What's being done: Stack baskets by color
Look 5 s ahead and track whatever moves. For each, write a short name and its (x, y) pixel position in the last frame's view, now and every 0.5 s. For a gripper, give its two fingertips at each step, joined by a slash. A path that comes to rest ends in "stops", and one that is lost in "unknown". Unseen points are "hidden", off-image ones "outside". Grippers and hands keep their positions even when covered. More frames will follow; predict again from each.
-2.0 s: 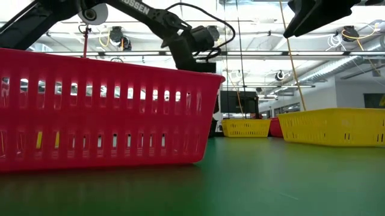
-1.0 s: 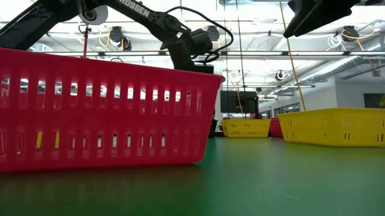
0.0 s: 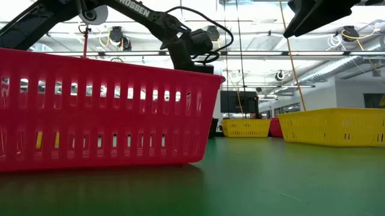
yellow plastic basket: (338, 127) (338, 127) (338, 127) (338, 127) (338, 127) (338, 127) (338, 127) (340, 128) (341, 128) (345, 127) (348, 127)
robot's left gripper: (197, 105)/(198, 108) (193, 76)/(195, 77) (193, 40)/(195, 37) (169, 31)/(171, 28) (160, 31)/(161, 27) stops
robot's right gripper: (294, 35)/(286, 36) (293, 34)/(286, 36) (290, 33)/(285, 37) (270, 44)/(270, 47) (267, 71)/(271, 76) (289, 90)/(297, 95) (298, 116)/(308, 117) (299, 120)/(306, 120) (307, 121)/(311, 121) (323, 122)/(326, 121) (338, 121)/(339, 120)

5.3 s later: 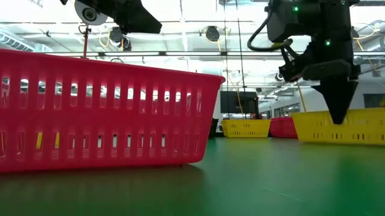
yellow plastic basket: (350, 127) (318, 98) (285, 69) (265, 59) (253, 60) (244, 65) (243, 80) (245, 100) (245, 113) (245, 115) (245, 118)
robot's right gripper: (339, 119)/(339, 119) (302, 80)/(302, 80) (281, 55)/(281, 55) (265, 48)/(265, 48) (255, 53)/(254, 53) (249, 61)/(249, 61) (246, 77)/(246, 77) (249, 98)/(249, 97) (251, 111)/(251, 111) stops

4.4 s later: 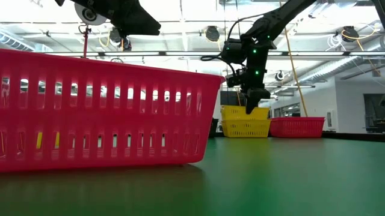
yellow plastic basket: (245, 115) (245, 118) (245, 121) (245, 122) (245, 124) stops
robot's left gripper: (160, 32)/(161, 27) (160, 32)/(161, 27) (160, 32)/(161, 27) (160, 32)/(161, 27) (160, 33)/(160, 27) (160, 29)/(160, 23) (149, 15)/(148, 8) (146, 7)/outside (149, 12)/(147, 5) (151, 10)/(149, 2) (151, 10)/(149, 3)
robot's right gripper: (250, 111)/(250, 111) (250, 112)/(249, 111) (250, 112)/(249, 111) (251, 113)/(250, 109) (247, 103)/(247, 100) (260, 60)/(261, 61) (283, 45)/(279, 50) (302, 27)/(290, 39) outside/(366, 44) outside outside

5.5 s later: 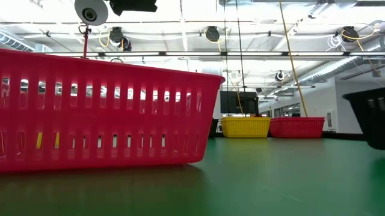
black plastic basket: (384, 118) (340, 54) (294, 37) (278, 41) (277, 42) (275, 41) (273, 41) (269, 38) (255, 48) (226, 67) (213, 75)
robot's left gripper: (157, 9)/(156, 2) (166, 10)/(164, 3) outside (236, 0)/outside (245, 24)/(242, 22) (244, 29)/(241, 29) (245, 33)/(243, 33) (248, 32)/(247, 32) (246, 39)/(246, 39) (225, 65)/(224, 65) (203, 68)/(203, 68)
robot's right gripper: outside outside outside (322, 17)/(322, 17) (320, 15)/(320, 15) (318, 14)/(318, 14) (315, 12)/(314, 12) (316, 13)/(315, 13) outside outside outside

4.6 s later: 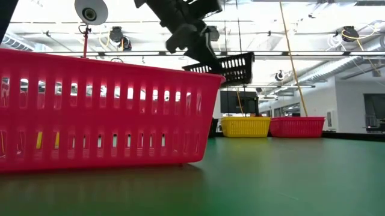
black plastic basket: (220, 71) (211, 76) (201, 81) (196, 87) (196, 95) (196, 103) (196, 107) (196, 115) (196, 117) stops
robot's left gripper: (219, 68)/(218, 68) (202, 69)/(202, 69) (194, 77)/(194, 77) (198, 88)/(198, 88) (198, 99)/(198, 100) (199, 104)/(199, 105) (199, 104)/(199, 105) (198, 108)/(198, 109) stops
robot's right gripper: outside outside outside/(298, 0) (313, 20)/(294, 24) (310, 30)/(292, 32) stops

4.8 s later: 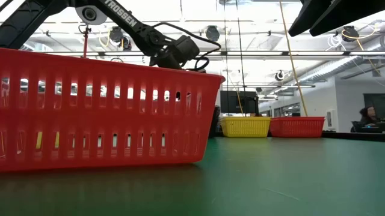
black plastic basket: (196, 118) (196, 121) (196, 123) stops
red plastic basket: (99, 113) (99, 113) (99, 113) (99, 113) (99, 113) (99, 113) (98, 113) (93, 114) (100, 114) (172, 69) (246, 32)
robot's left gripper: (199, 111)/(199, 111) (198, 111)/(198, 111) (199, 108)/(199, 110) (193, 94)/(194, 95) (188, 75)/(189, 75) (168, 64)/(168, 63) (167, 64)/(167, 63) (167, 63)/(167, 62) (167, 63)/(167, 62) (167, 63)/(167, 62) (169, 60)/(169, 59)
robot's right gripper: (311, 32)/(293, 33) (311, 32)/(293, 33) (311, 32)/(293, 33) (310, 31)/(293, 33) outside/(277, 5) outside/(230, 21) (173, 17)/(162, 44) (163, 56)/(154, 74) (168, 97)/(167, 98) (236, 55)/(236, 56) (266, 10)/(266, 10)

